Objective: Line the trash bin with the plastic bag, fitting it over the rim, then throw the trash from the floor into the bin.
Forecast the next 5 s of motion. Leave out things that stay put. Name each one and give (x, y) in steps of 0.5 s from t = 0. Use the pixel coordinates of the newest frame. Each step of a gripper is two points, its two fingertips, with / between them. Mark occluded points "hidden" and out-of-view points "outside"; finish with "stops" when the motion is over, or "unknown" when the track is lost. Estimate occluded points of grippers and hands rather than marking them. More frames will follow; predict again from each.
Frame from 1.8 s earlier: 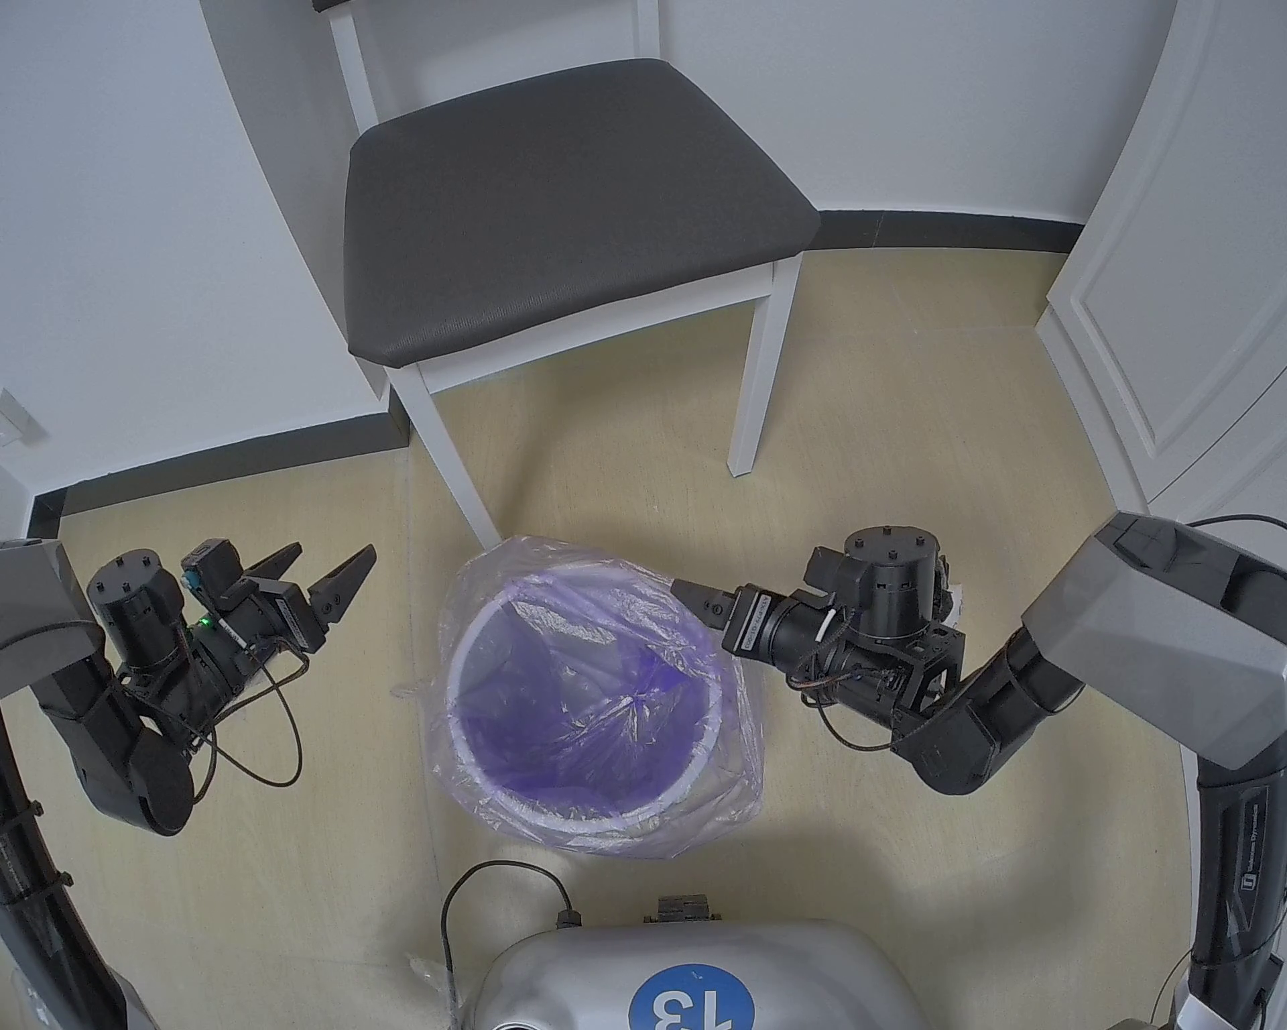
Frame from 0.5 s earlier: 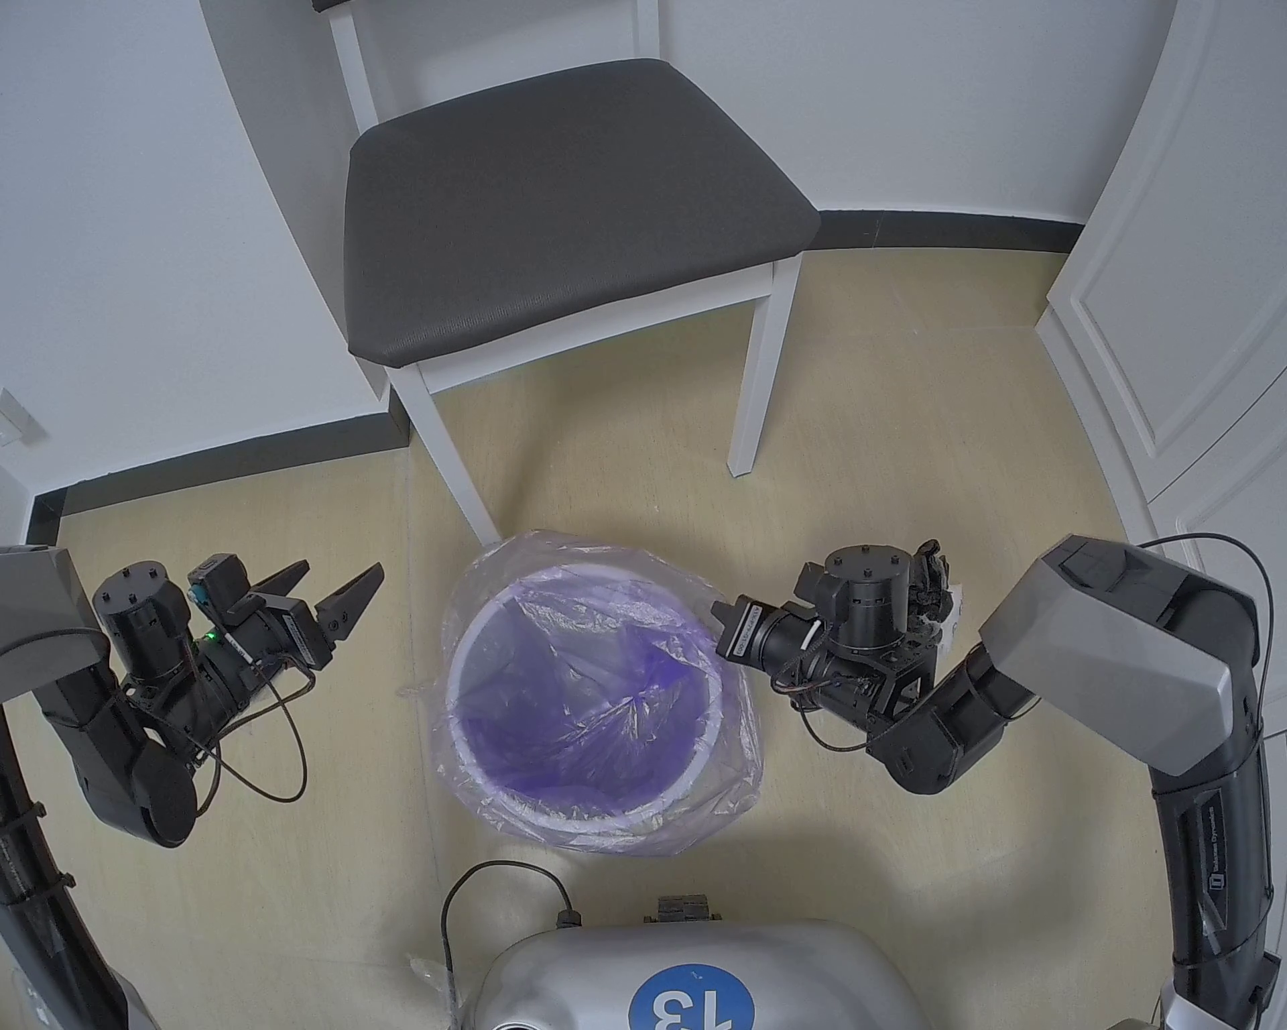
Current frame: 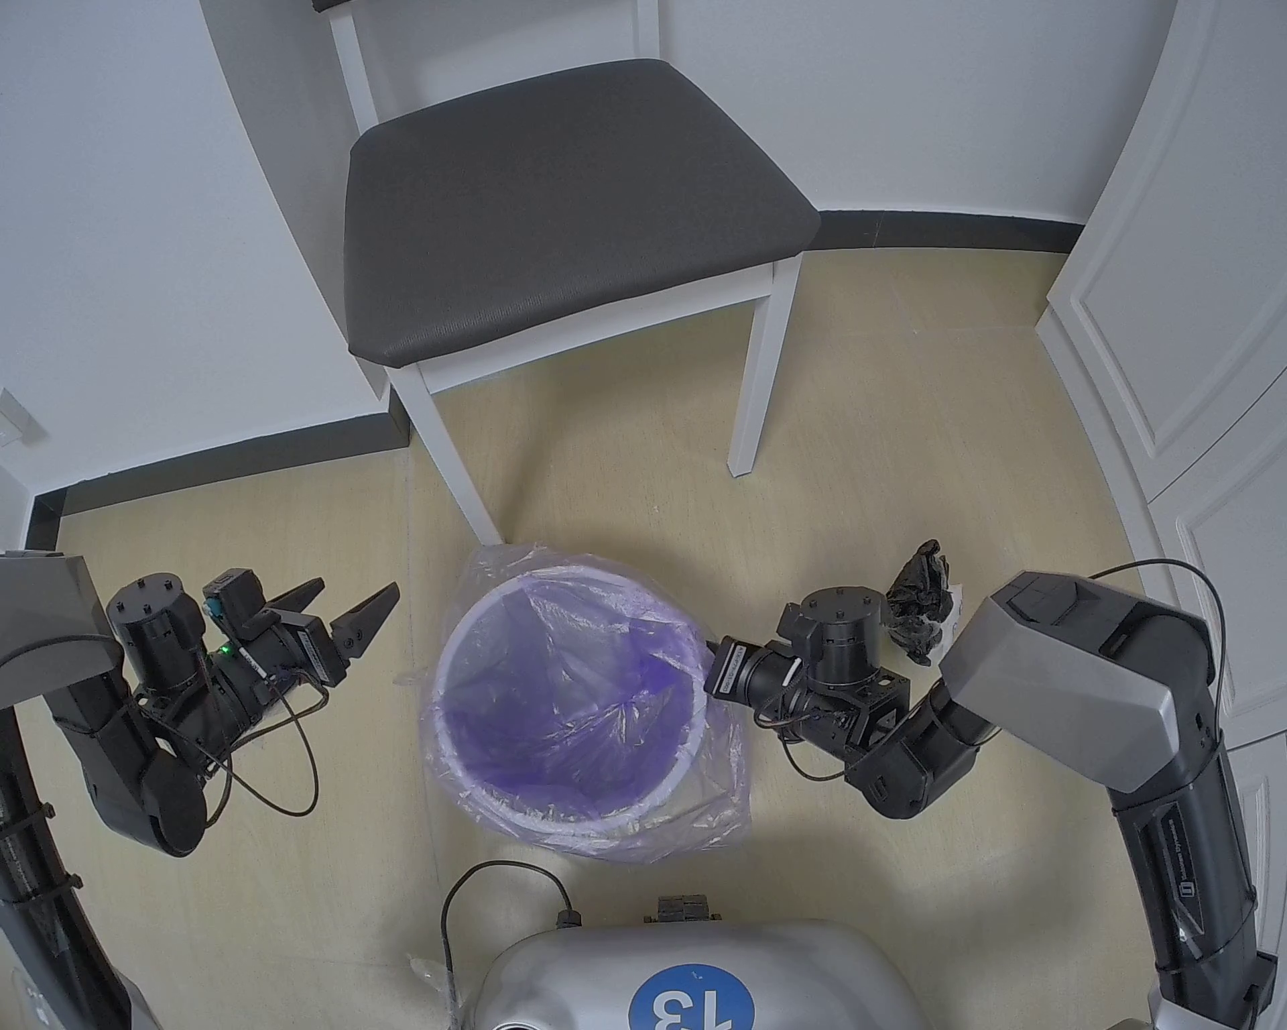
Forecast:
robot's left gripper: (326, 590)/(398, 600) (325, 601)/(399, 609) (342, 643)/(419, 646) (314, 665)/(386, 664) (319, 707)/(378, 733) (343, 747)/(393, 785) (379, 746)/(412, 806) (408, 725)/(438, 792) (424, 745)/(434, 768) (432, 735)/(433, 738) (453, 737)/(454, 739)
robot's right gripper: (703, 649)/(706, 650) (707, 657)/(711, 658) (707, 658)/(712, 660) (673, 663)/(744, 678) (695, 675)/(771, 678) (724, 682)/(804, 676) (733, 684)/(814, 671) (737, 684)/(817, 669) stops

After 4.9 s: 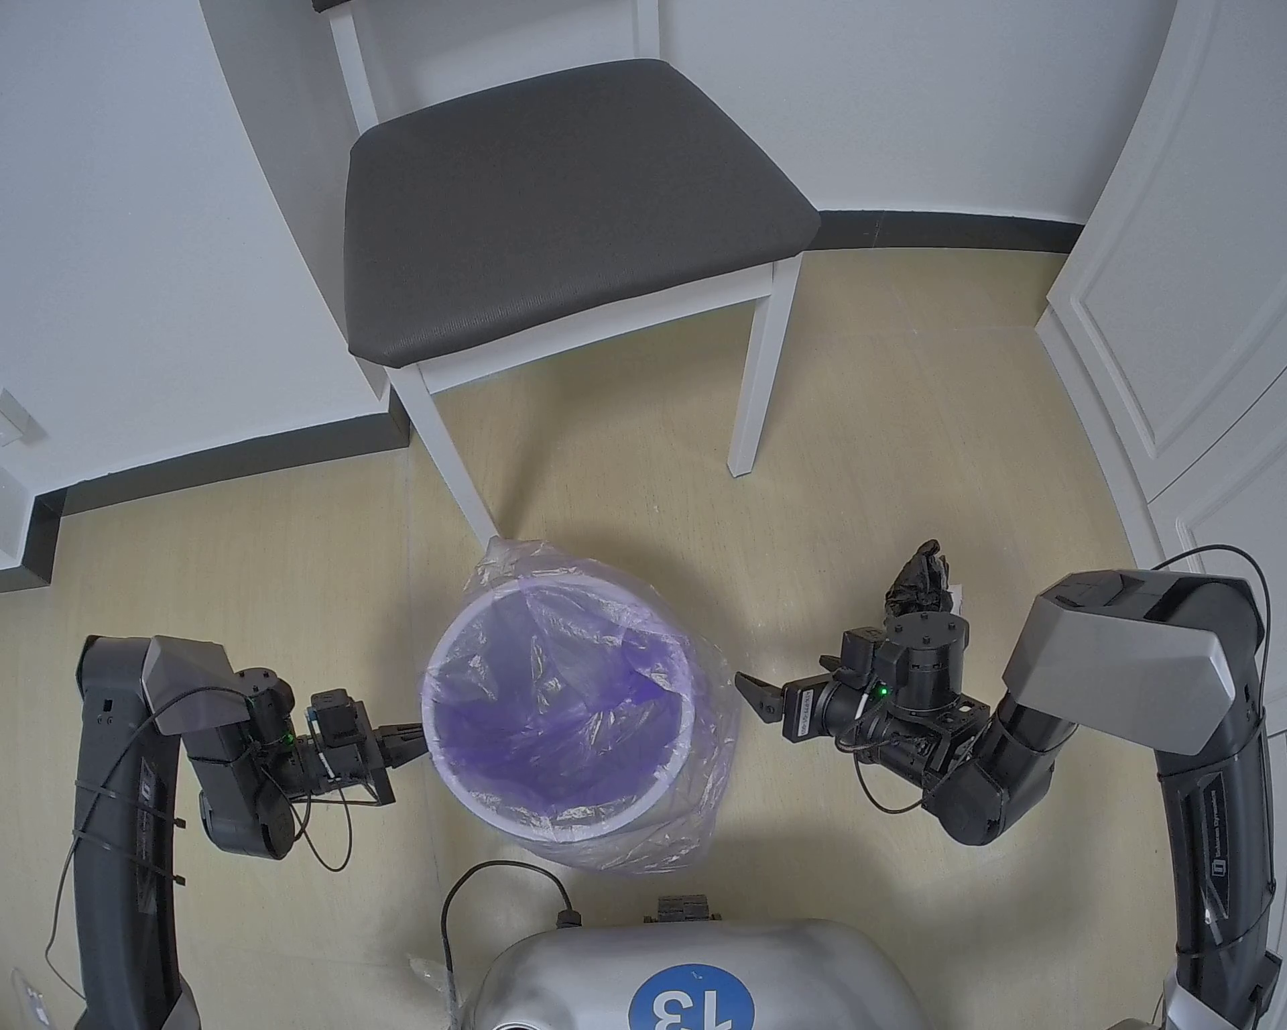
robot's left gripper: (453, 736)/(454, 739) (451, 723)/(452, 726) (445, 714)/(446, 717) (440, 709)/(441, 711) (440, 710)/(441, 712) (440, 710)/(442, 712) (440, 709)/(442, 712) (444, 710)/(446, 713) (447, 714)/(449, 717) (446, 713)/(448, 715) (437, 700)/(465, 734)
robot's right gripper: (739, 676)/(819, 662) (739, 678)/(820, 662) (735, 664)/(817, 648) (721, 696)/(801, 672) (700, 715)/(770, 697) (725, 713)/(728, 711) (720, 713)/(724, 713) (726, 715)/(730, 714) (689, 724)/(766, 708) (707, 713)/(783, 696) (729, 698)/(807, 670)

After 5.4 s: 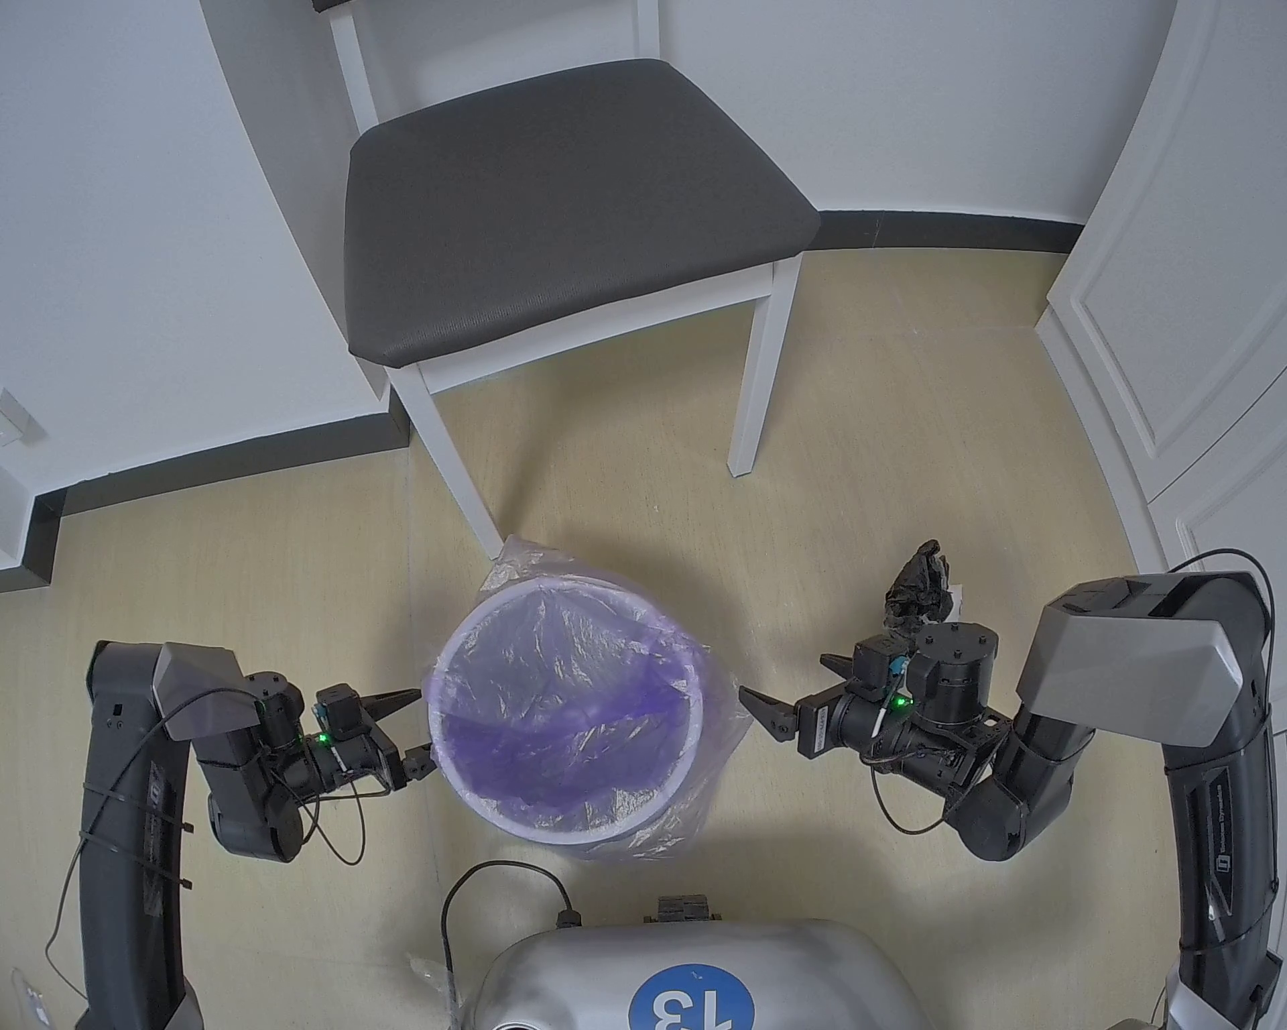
robot's left gripper: (421, 701)/(467, 743) (407, 720)/(459, 757) (384, 726)/(438, 766) (343, 709)/(399, 749) (296, 657)/(361, 698) (248, 618)/(320, 661) (231, 590)/(308, 643) stops
robot's right gripper: (743, 689)/(821, 661) (754, 671)/(831, 638) (769, 652)/(852, 627) (731, 594)/(829, 569) (662, 574)/(761, 520) (573, 566)/(663, 481) (574, 620)/(639, 521) (585, 614)/(646, 526) (603, 561)/(606, 556) (610, 511)/(614, 507) (593, 536)/(624, 517)

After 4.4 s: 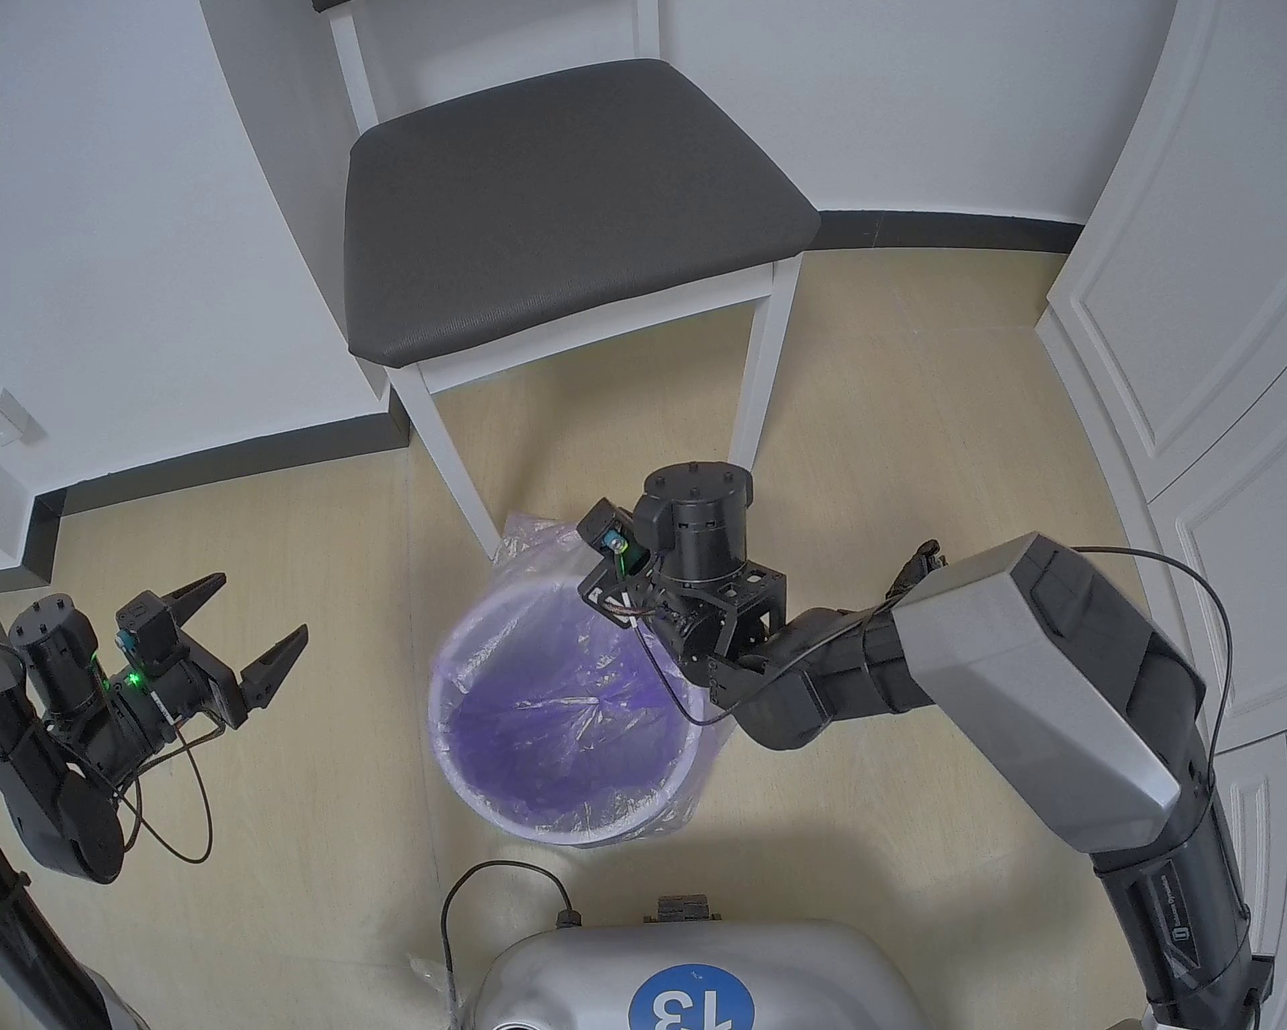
robot's left gripper: (228, 585)/(306, 640) (229, 588)/(307, 643) (229, 591)/(307, 645) (236, 600)/(314, 658) (236, 603)/(314, 660) (236, 604)/(314, 661) (237, 606)/(315, 663) (239, 607)/(317, 665) (237, 605)/(315, 663) (222, 572)/(304, 639) (235, 565)/(321, 643)
robot's right gripper: (611, 513)/(615, 509) (596, 532)/(605, 526) (588, 557)/(687, 515) (649, 589)/(746, 564) (654, 587)/(750, 564) (660, 593)/(752, 570) (671, 595)/(760, 573) (684, 612)/(769, 591) (707, 607)/(793, 578) (759, 557)/(846, 506) (865, 479)/(947, 426)

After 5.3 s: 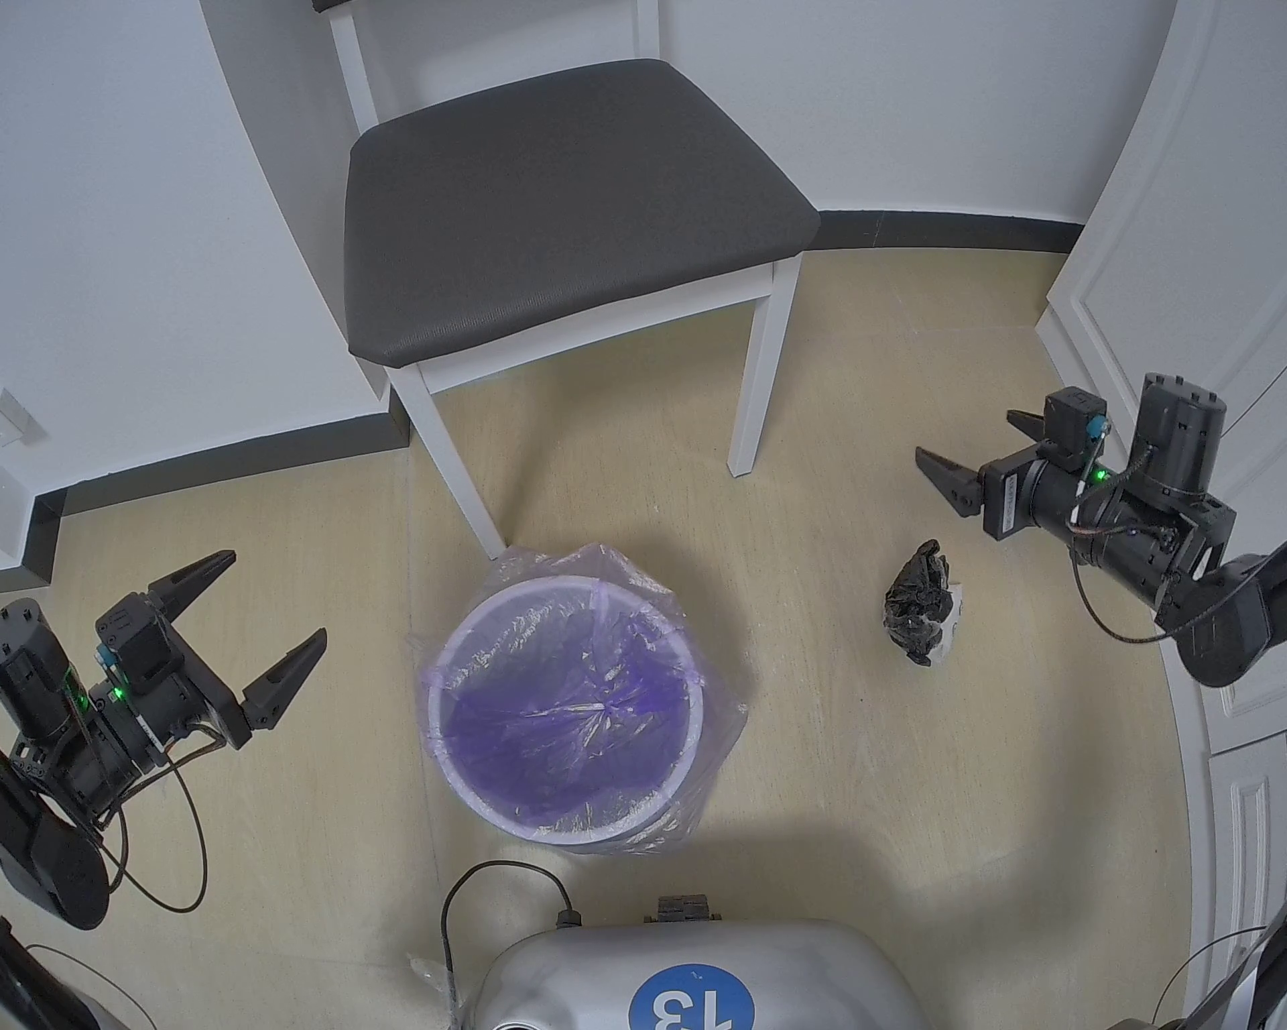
translucent purple plastic bag: (575, 702) (575, 702) (575, 702) (575, 702) (575, 698) (575, 673) stops
round purple trash bin: (567, 710) (567, 710) (567, 710) (567, 710) (567, 705) (567, 678) stops
crumpled black and white trash: (921, 603) (921, 603) (921, 603) (921, 603) (921, 600) (918, 579) stops
robot's right gripper: (932, 445)/(1022, 419) (945, 368)/(1043, 385) (965, 454)/(1063, 448) (968, 375)/(1064, 372) (1001, 525)/(1092, 494) (945, 597)/(1037, 573) (895, 594)/(978, 582) (878, 590)/(956, 583) (866, 610)/(943, 603) (868, 589)/(946, 582) (903, 571)/(981, 556)

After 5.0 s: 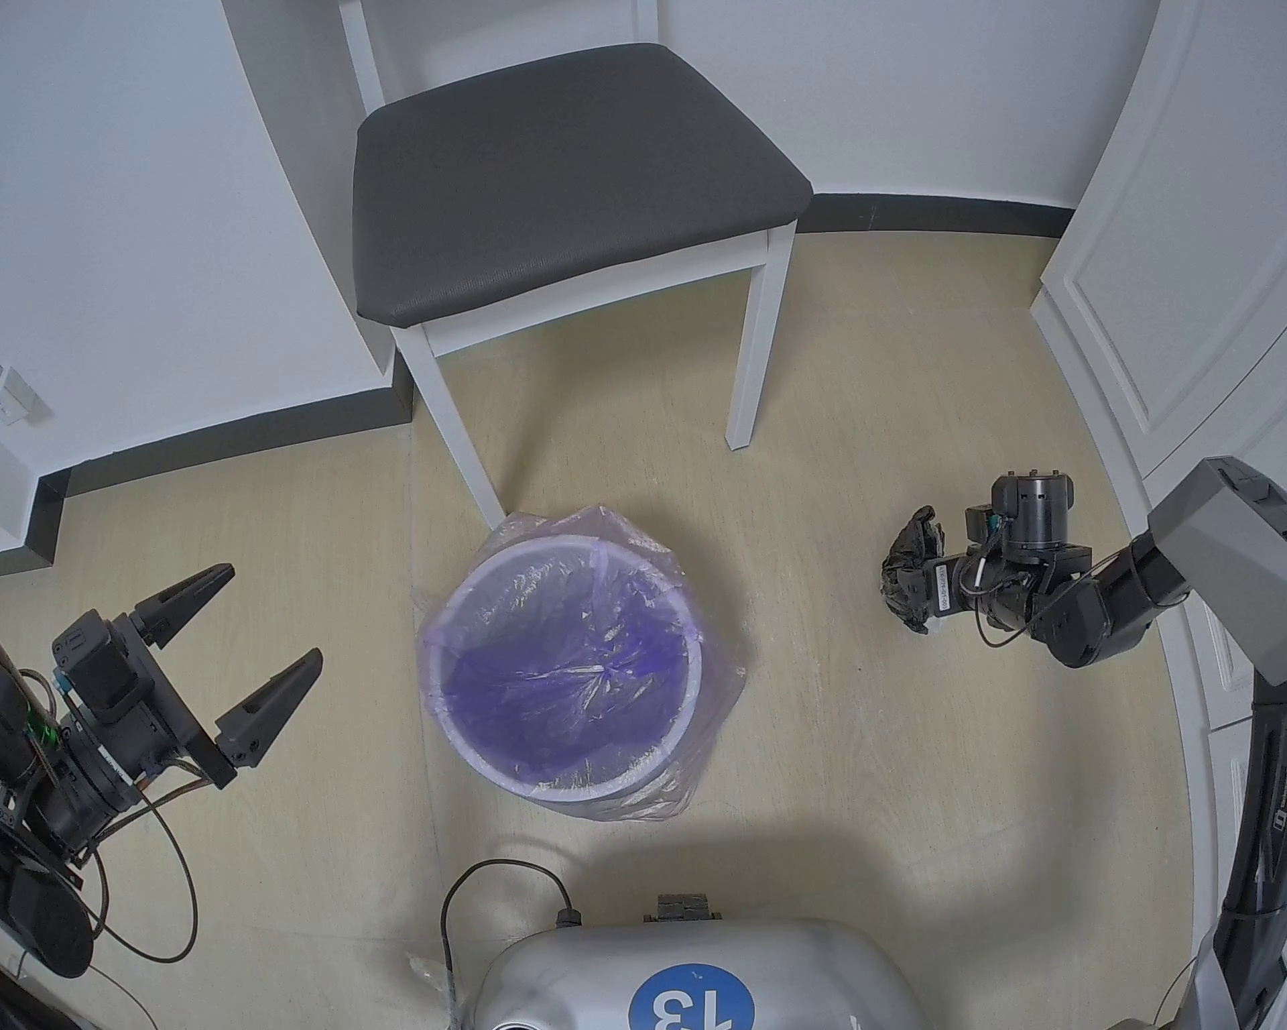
crumpled black and white trash: (917, 571) (917, 571) (878, 475) (689, 394) (485, 521) (505, 632) (545, 652) (558, 684) (569, 710) (529, 599) (567, 700)
robot's left gripper: (235, 579)/(319, 667) (235, 582)/(319, 671) (235, 583)/(319, 672) (231, 579)/(316, 669) (221, 586)/(302, 689) (189, 580)/(265, 687) stops
robot's right gripper: (902, 570)/(981, 555) (889, 558)/(939, 556) (900, 493)/(904, 492) (685, 299)/(694, 298) (470, 543)/(478, 539) (504, 642)/(511, 638) (542, 661)/(547, 658) (554, 698)/(559, 694) (563, 706)/(568, 703) (516, 599)/(522, 596) (568, 712)/(573, 708)

